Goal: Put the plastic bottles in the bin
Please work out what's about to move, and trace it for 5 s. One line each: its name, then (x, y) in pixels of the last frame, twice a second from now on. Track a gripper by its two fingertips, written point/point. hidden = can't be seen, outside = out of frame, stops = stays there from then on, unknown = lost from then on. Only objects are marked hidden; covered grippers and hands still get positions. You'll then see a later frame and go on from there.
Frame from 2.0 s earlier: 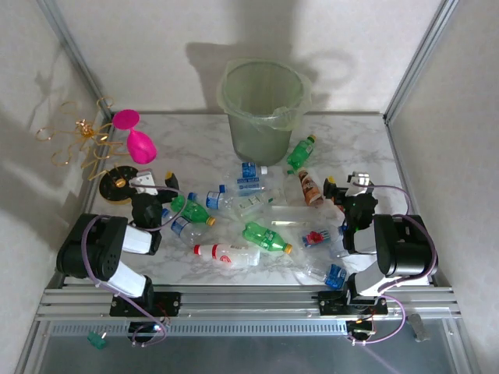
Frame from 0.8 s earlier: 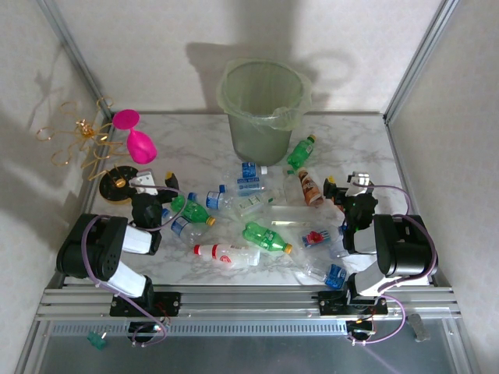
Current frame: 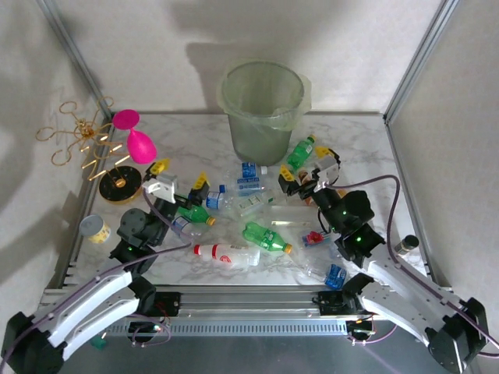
green soda bottle with yellow cap: (301, 153) (301, 153) (301, 153) (301, 153) (301, 153) (304, 153) (317, 144) (316, 119) (290, 83) (271, 78) (263, 91)
robot's left gripper: (169, 159)/(202, 171) (171, 145)/(205, 145) (186, 156)/(217, 153) (187, 169)/(218, 166) (183, 169)/(215, 165) (182, 169)/(213, 164) (176, 156)/(203, 150) (185, 150)/(212, 149) (192, 150)/(216, 148) (194, 155)/(218, 153) (194, 158)/(218, 156)
robot's right gripper: (284, 165)/(314, 149) (292, 151)/(323, 150) (316, 145)/(338, 159) (308, 139)/(325, 154) (296, 143)/(311, 156) (300, 147)/(309, 156) (311, 139)/(321, 149) (308, 115)/(319, 121) (281, 74)/(294, 78) (256, 81)/(270, 83) (253, 95)/(268, 95)

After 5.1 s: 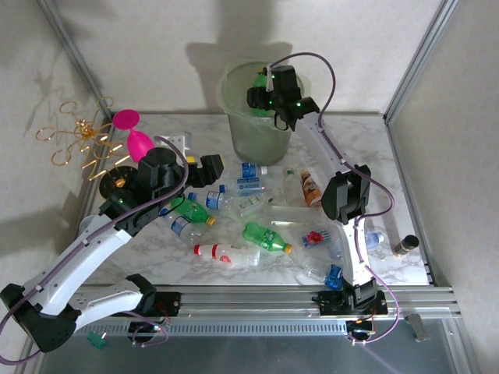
clear water bottle with blue label and cap: (183, 228) (183, 228) (183, 228) (183, 228) (183, 228) (183, 228) (178, 228) (173, 227) (177, 206) (195, 182) (215, 171)
robot's left gripper: (194, 158)/(219, 157) (192, 161)/(218, 159) (188, 162)/(214, 159) (169, 171)/(195, 159) (158, 212)/(180, 194) (163, 229)/(181, 213) (165, 234)/(179, 219) (164, 231)/(175, 219) (163, 197)/(174, 187) (198, 172)/(206, 168) (213, 159)/(217, 162)
robot's right gripper: (252, 95)/(268, 95) (251, 96)/(270, 95) (254, 88)/(274, 88) (270, 88)/(295, 89) (265, 122)/(291, 122) (265, 132)/(289, 130) (269, 129)/(294, 126) (269, 130)/(294, 127) (272, 132)/(294, 126) (248, 156)/(261, 147) (228, 191)/(231, 176)

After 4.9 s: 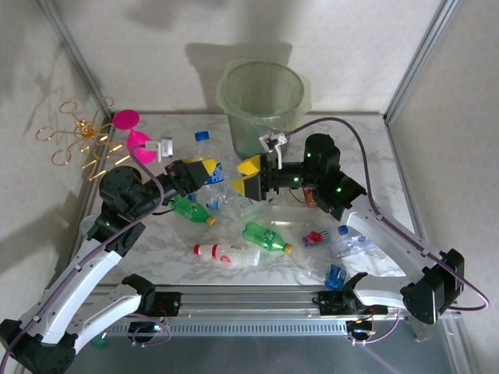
clear water bottle with blue label and cap: (212, 170) (222, 173) (224, 174) (241, 153) (273, 78) hidden hidden hidden hidden hidden hidden
robot's left gripper: (209, 159)/(214, 161) (222, 163)/(225, 168) (223, 163)/(227, 167) (196, 138)/(212, 144) (178, 143)/(203, 139) (185, 159)/(210, 155) (188, 166)/(213, 163) (188, 167)/(212, 163) (184, 167)/(210, 162) (177, 172)/(203, 165) (173, 195)/(195, 175)
robot's right gripper: (233, 185)/(238, 170) (224, 189)/(221, 176) (220, 189)/(216, 182) (232, 167)/(234, 162) (264, 80)/(275, 82) (261, 88)/(273, 90) (248, 99)/(268, 98) (247, 97)/(268, 96) (251, 81)/(274, 79) (268, 97)/(292, 94) (289, 141)/(312, 139)

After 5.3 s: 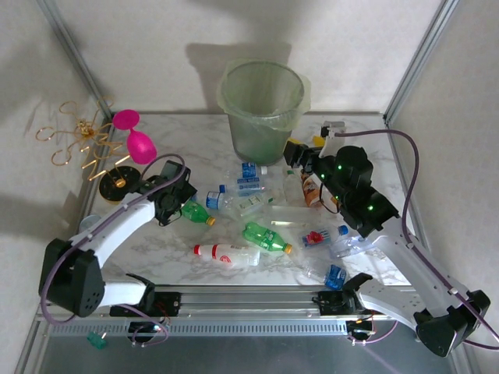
green soda bottle with yellow cap: (192, 210) (190, 213) (190, 214) (189, 192) (193, 179) (205, 181) (206, 182) (204, 183) (221, 151) (254, 91) (264, 74)
robot's left gripper: (168, 213)/(186, 193) (170, 217)/(184, 201) (173, 214)/(184, 202) (162, 191)/(175, 178) (190, 160)/(203, 157) (195, 155)/(206, 155) (198, 156)/(208, 158) (196, 157)/(206, 160) (173, 147)/(193, 152) (180, 148)/(202, 152) (182, 151)/(204, 155)
robot's right gripper: (289, 140)/(313, 138) (288, 141)/(312, 139) (286, 142)/(310, 139) (268, 141)/(290, 134) (223, 178)/(235, 168) (218, 192)/(217, 182) (208, 195)/(204, 189) (207, 191)/(204, 188) (211, 169)/(214, 165) (254, 84)/(267, 83) (254, 75)/(268, 74)

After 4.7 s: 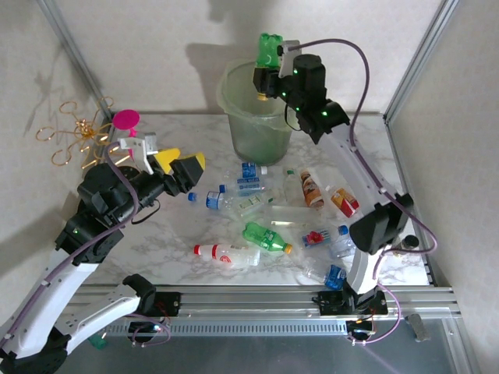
green soda bottle with yellow cap: (267, 65) (261, 80) (264, 93) hidden hidden hidden hidden hidden hidden hidden hidden
robot's left gripper: (180, 149)/(202, 154) (182, 153)/(204, 157) (182, 155)/(204, 159) (177, 154)/(200, 157) (175, 156)/(198, 159) (177, 166)/(201, 166) (165, 168)/(192, 164) (162, 168)/(189, 164) stops
robot's right gripper: (258, 71)/(272, 70) (253, 85)/(266, 83) (256, 99)/(271, 97) (255, 97)/(274, 95) (265, 67)/(288, 66) (265, 118)/(286, 115) (244, 197)/(263, 187) (257, 242)/(273, 229) (258, 245)/(273, 233) (256, 241)/(270, 230) (256, 238)/(267, 229)

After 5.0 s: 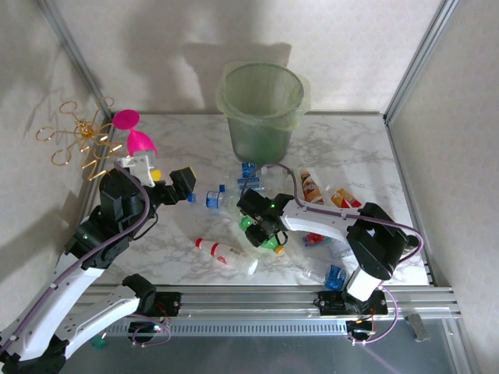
bright green soda bottle with yellow cap: (261, 235) (255, 221) (278, 134) (274, 75) (255, 85) (252, 96) hidden (257, 124) stops
robot's left gripper: (161, 171)/(189, 167) (163, 170)/(191, 167) (168, 170)/(196, 167) (170, 167)/(197, 164) (172, 167)/(200, 165) (173, 168)/(201, 165) (173, 167)/(201, 165) (173, 168)/(200, 166) (172, 170)/(198, 170) (187, 173)/(212, 172) (190, 179)/(215, 178)
robot's right gripper: (256, 238)/(267, 229) (251, 226)/(263, 217) (274, 138)/(286, 137) (272, 64)/(284, 65) (251, 90)/(263, 89) (248, 103)/(263, 100) (247, 103)/(265, 99) (251, 89)/(271, 85) (286, 93)/(310, 95) (299, 165)/(325, 176) (319, 232)/(336, 252)

